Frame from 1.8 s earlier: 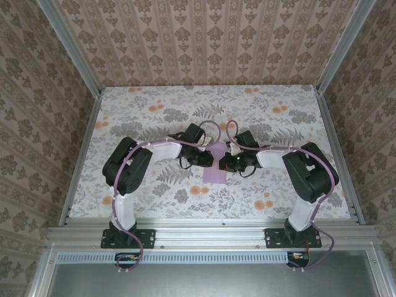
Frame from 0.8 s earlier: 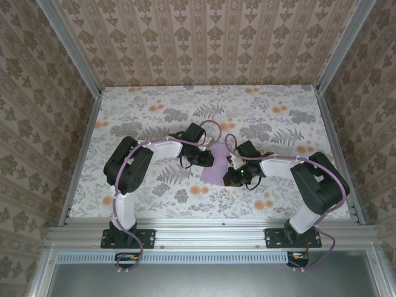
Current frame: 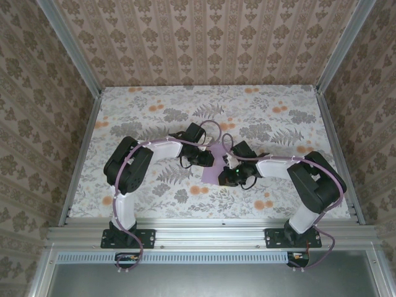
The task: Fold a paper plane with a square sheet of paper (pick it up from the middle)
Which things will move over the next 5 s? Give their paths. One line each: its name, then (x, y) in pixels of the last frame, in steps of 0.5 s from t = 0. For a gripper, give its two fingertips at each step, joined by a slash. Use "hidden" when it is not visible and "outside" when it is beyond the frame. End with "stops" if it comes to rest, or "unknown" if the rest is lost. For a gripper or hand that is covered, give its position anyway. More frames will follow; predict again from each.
purple paper sheet: (216, 163) (217, 163) (217, 163) (216, 162) (215, 162) (213, 159) (212, 154) (209, 143) (208, 136) stops
robot's left gripper: (208, 165)/(211, 165) (208, 165)/(211, 165) (208, 165)/(211, 165) (208, 165)/(211, 165) (208, 165)/(211, 165) (206, 165)/(209, 166) (194, 154)/(203, 154) (189, 152)/(199, 148) (194, 152)/(200, 148) (195, 152)/(198, 150) (195, 153)/(195, 153)
robot's right gripper: (218, 184)/(219, 184) (223, 174)/(228, 175) (223, 163)/(230, 166) (221, 163)/(228, 165) (214, 162)/(221, 165) (216, 163)/(217, 163) (214, 154)/(215, 154) (211, 141)/(212, 141) stops

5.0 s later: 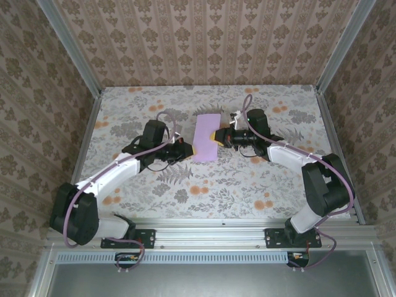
purple paper sheet: (207, 137) (208, 150) (210, 159) (215, 161) (219, 162) stops
robot's left gripper: (195, 153)/(195, 153) (196, 162)/(196, 162) (200, 173)/(200, 173) (205, 173)/(205, 173) (208, 172)/(208, 172) (210, 171)/(210, 171) (212, 167)/(213, 167) (217, 165)/(217, 165) (220, 165)/(220, 165) stops
robot's right gripper: (211, 138)/(211, 138) (210, 150)/(210, 150) (213, 162)/(214, 162) (216, 162)/(221, 164) (230, 156)/(234, 157) (227, 158)/(230, 159) (227, 159)/(228, 160) stops

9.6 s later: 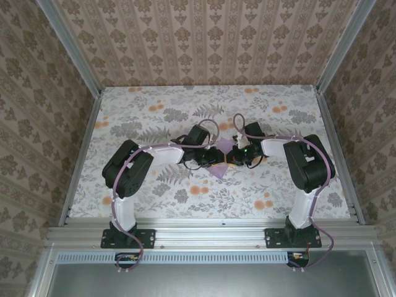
robot's left gripper: (220, 163)/(224, 161) (222, 171)/(225, 170) (223, 174)/(226, 174) (222, 176)/(225, 176) (223, 180)/(226, 180) (223, 186)/(225, 186) (223, 163)/(226, 162) (218, 167)/(221, 167) stops
robot's right gripper: (226, 162)/(226, 163) (226, 162)/(226, 163) (226, 163)/(226, 163) (226, 162)/(226, 163) (226, 163)/(226, 163) (225, 163)/(226, 163) (224, 164)/(224, 164) (224, 164)/(224, 164) (224, 162)/(225, 163) (221, 176)/(221, 176) (217, 179)/(218, 179)

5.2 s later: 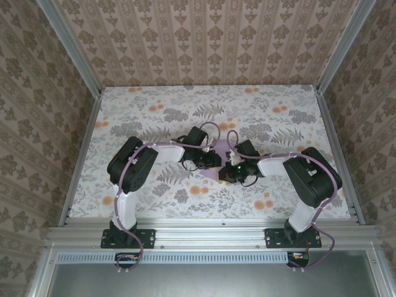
purple paper sheet: (218, 160) (218, 160) (218, 160) (219, 161) (220, 162) (220, 162) (219, 162) (217, 160) (213, 157) (212, 154) (214, 152)
robot's left gripper: (218, 166)/(220, 166) (217, 161)/(220, 160) (214, 154)/(216, 153) (211, 150)/(214, 149) (207, 145)/(214, 143) (206, 164)/(214, 163) (203, 166)/(212, 165) (199, 161)/(210, 159) (199, 158)/(206, 151) (205, 153)/(211, 146) (209, 146)/(214, 140)
robot's right gripper: (218, 179)/(218, 180) (218, 180)/(218, 180) (218, 180)/(218, 180) (220, 181)/(220, 181) (221, 173)/(223, 174) (225, 164)/(230, 166) (220, 168)/(223, 169) (217, 163)/(218, 163) (214, 157)/(214, 157) (213, 155)/(213, 155) (214, 154)/(214, 154)

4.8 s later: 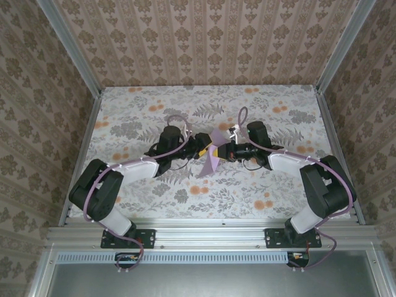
purple paper sheet: (213, 153) (214, 152) (216, 151) (217, 150) (219, 149) (221, 149) (222, 148) (223, 145) (222, 143) (225, 143) (232, 145)
robot's left gripper: (208, 147)/(213, 141) (211, 148)/(215, 142) (215, 148)/(219, 142) (215, 148)/(219, 144) (218, 150)/(220, 147) (218, 151)/(219, 150) (219, 149)/(220, 148) (219, 146)/(220, 145) (219, 146)/(220, 144) (217, 147)/(220, 143) (210, 150)/(216, 143)
robot's right gripper: (213, 154)/(213, 154) (216, 152)/(216, 152) (219, 151)/(219, 151) (220, 152)/(221, 152) (221, 152)/(221, 152) (222, 151)/(224, 153) (225, 157)/(229, 163) (221, 154)/(224, 161) (221, 154)/(223, 157) (224, 160)/(225, 161) (244, 160)/(245, 160)

